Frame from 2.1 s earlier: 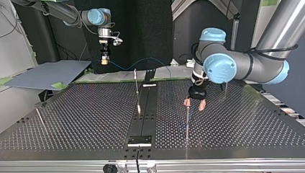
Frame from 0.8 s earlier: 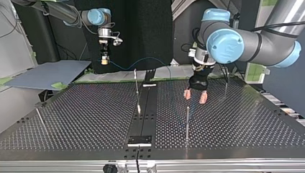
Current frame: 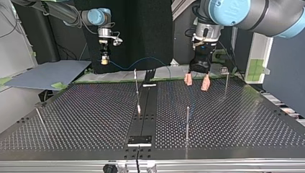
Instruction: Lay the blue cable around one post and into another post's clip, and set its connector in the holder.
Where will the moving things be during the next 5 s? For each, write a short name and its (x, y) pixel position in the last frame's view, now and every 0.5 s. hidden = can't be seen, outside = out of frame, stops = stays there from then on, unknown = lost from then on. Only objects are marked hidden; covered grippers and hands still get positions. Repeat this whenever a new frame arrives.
blue cable: (170, 84) (169, 84) (170, 84) (171, 83) (173, 83) (174, 83) (175, 82) (176, 81) (177, 81) (177, 81) (179, 80)
robot's left gripper: (197, 79) (174, 63) (167, 44) (168, 27) (163, 20) (152, 28) (152, 36) (152, 41) (150, 41) (146, 45) (144, 44)
robot's right gripper: (106, 62) (104, 61) (104, 62) (106, 60) (111, 58) (111, 61) (111, 57) (112, 55) (111, 58) (112, 56) (118, 54)

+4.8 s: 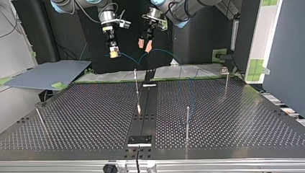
robot's left gripper: (145, 44) (147, 45) (150, 50) (152, 55) (154, 56) (156, 58) (159, 60) (160, 61) (161, 63) (159, 64) (156, 65)
robot's right gripper: (115, 55) (121, 52) (124, 50) (125, 50) (125, 50) (114, 52) (103, 52) (90, 55) (88, 59) (91, 63) (89, 61)

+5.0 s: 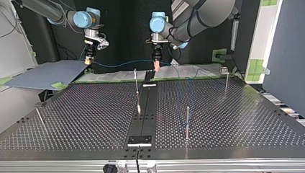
blue cable: (175, 80) (174, 81) (172, 82) (171, 83) (170, 84) (169, 84) (167, 85) (166, 87) (165, 88) (164, 90) (164, 91)
robot's left gripper: (156, 65) (152, 67) (150, 69) (150, 70) (150, 70) (150, 75) (150, 76) (151, 80) (153, 82) stops
robot's right gripper: (89, 61) (88, 67) (86, 69) (86, 69) (87, 69) (86, 69) (86, 69) (86, 71) (88, 74) (87, 82) (85, 84)

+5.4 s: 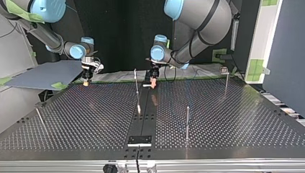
blue cable: (163, 91) (162, 90) (160, 90) (159, 90) stops
robot's left gripper: (153, 80) (150, 74) (146, 71) (144, 71) (143, 71) (139, 70) (136, 70) (136, 70) (137, 70) (137, 67) (148, 64)

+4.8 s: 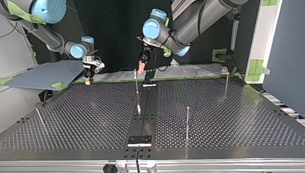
robot's left gripper: (142, 66) (160, 60) (171, 59) (181, 72) (194, 82) (194, 77) (190, 81) (188, 86) (188, 93) (190, 101) (194, 110)

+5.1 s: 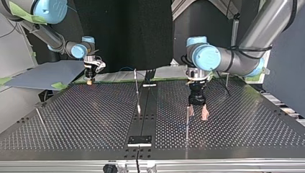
blue cable: (157, 90) (157, 91) (157, 91) (156, 92) (155, 93) (154, 94) (152, 95) (148, 96) stops
robot's right gripper: (91, 81) (91, 81) (90, 81) (85, 84) (94, 86) (83, 95) (67, 99) (48, 105) (48, 100) (41, 98) (42, 99)

